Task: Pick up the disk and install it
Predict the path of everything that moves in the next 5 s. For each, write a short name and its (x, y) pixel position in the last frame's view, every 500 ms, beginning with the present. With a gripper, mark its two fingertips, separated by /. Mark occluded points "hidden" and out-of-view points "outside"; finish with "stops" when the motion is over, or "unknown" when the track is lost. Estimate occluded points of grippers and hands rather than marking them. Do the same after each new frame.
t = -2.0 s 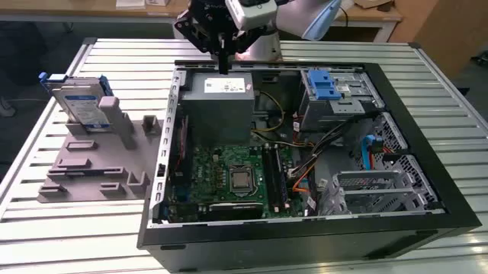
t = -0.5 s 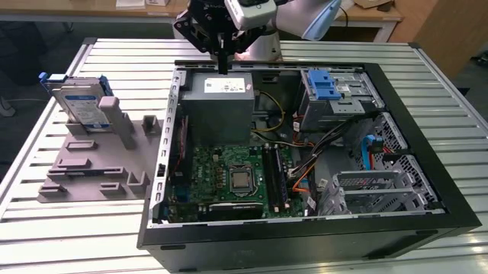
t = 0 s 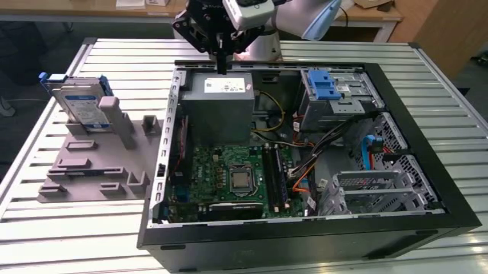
robot gripper: (220, 74)/(224, 74) (217, 74)/(221, 74) (214, 74)/(219, 74) (213, 74)/(218, 74) (212, 74)/(217, 74) (211, 74)/(215, 74) (209, 74)/(213, 74) (207, 74)/(212, 74) stops

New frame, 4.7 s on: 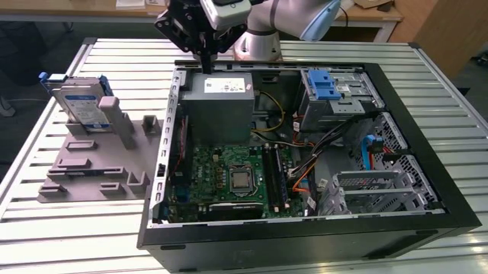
robot gripper: (204, 74)/(209, 74) (203, 74)/(208, 74) (202, 74)/(207, 74) (202, 74)/(206, 74) (201, 74)/(205, 74) (200, 74)/(204, 74) (199, 74)/(204, 74) (198, 74)/(203, 74) (197, 75)/(202, 75) (195, 75)/(200, 75) (193, 75)/(197, 75)

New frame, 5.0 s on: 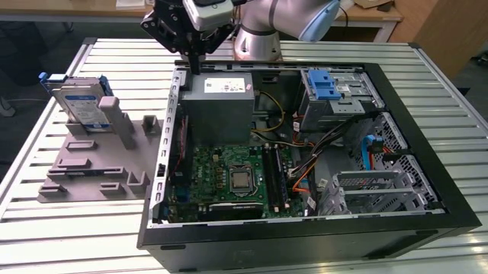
robot gripper: (193, 75)/(197, 75) (192, 75)/(196, 75) (191, 75)/(195, 75) (189, 75)/(194, 75) (188, 75)/(192, 75) (186, 75)/(191, 75) (184, 75)/(189, 75) stops

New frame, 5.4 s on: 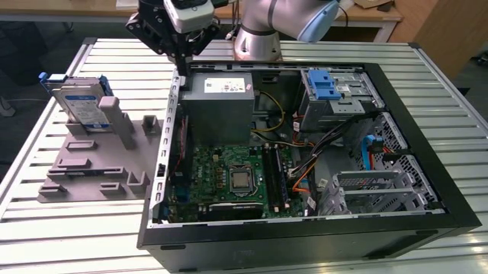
robot gripper: (181, 76)/(185, 76) (180, 76)/(184, 76) (179, 77)/(184, 77) (178, 77)/(183, 77) (177, 77)/(182, 77) (177, 77)/(181, 77) (176, 78)/(181, 78) (175, 78)/(179, 78) (172, 78)/(176, 78) (168, 78)/(173, 78) (166, 78)/(171, 78)

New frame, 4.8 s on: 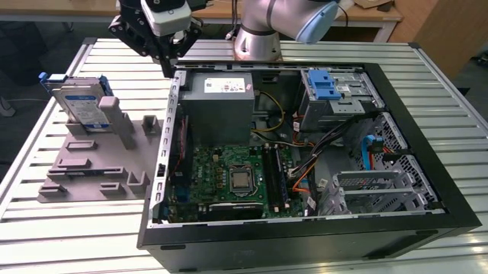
robot gripper: (166, 78)/(171, 78) (166, 78)/(170, 78) (165, 78)/(170, 78) (165, 78)/(169, 78) (163, 78)/(167, 78) (161, 78)/(165, 78) (159, 78)/(164, 78) (157, 78)/(162, 78) (155, 78)/(159, 78) (153, 78)/(157, 78) (151, 78)/(155, 78)

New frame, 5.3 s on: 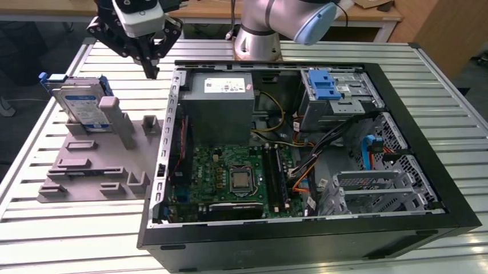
robot gripper: (149, 78)/(154, 78) (148, 79)/(153, 79) (147, 79)/(152, 79) (146, 79)/(151, 79) (145, 79)/(150, 79) (143, 79)/(148, 79) (140, 79)/(144, 79) (137, 79)/(141, 79) (133, 79)/(138, 79) (129, 77)/(134, 77) (125, 75)/(129, 75)

